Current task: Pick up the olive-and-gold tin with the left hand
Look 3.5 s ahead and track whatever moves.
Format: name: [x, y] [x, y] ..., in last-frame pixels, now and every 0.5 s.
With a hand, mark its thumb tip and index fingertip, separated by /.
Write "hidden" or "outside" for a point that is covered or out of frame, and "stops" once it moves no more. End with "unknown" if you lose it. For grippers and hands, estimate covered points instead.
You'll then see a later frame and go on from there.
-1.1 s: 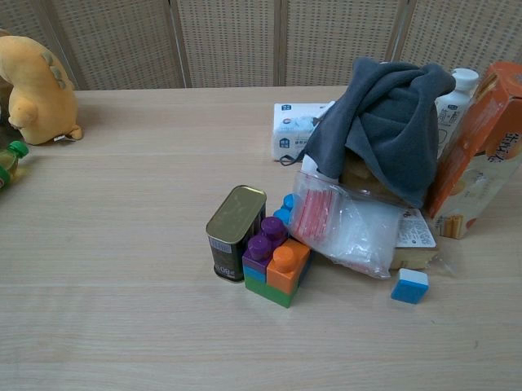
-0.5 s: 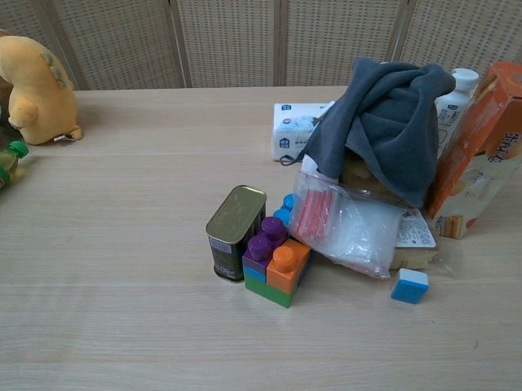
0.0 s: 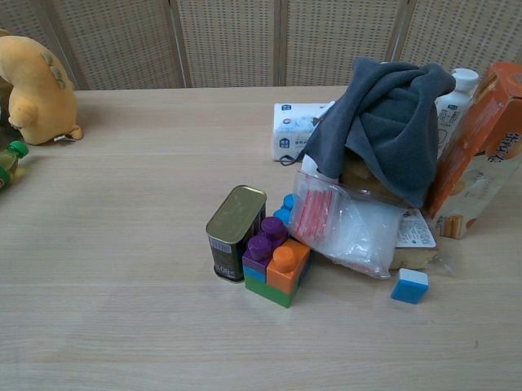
olive-and-gold tin: [236, 233] [236, 233] [236, 233] [236, 233] [238, 231] [243, 227] [223, 119] [200, 2]
multicoloured toy block stack: [278, 256] [278, 256] [278, 256] [278, 256] [285, 258] [297, 261] [294, 266] [294, 267]
clear pack of zip bags: [344, 226] [344, 226] [344, 226] [345, 226] [343, 225] [334, 219] stops
small white carton: [321, 176] [321, 176] [321, 176] [321, 176] [316, 176] [308, 176] stops
left robot hand: outside [51, 153]/[151, 102] [146, 188]/[245, 155] [201, 213]/[299, 187] [217, 226]/[302, 202] [223, 226]/[283, 206] [203, 134]/[249, 99] outside

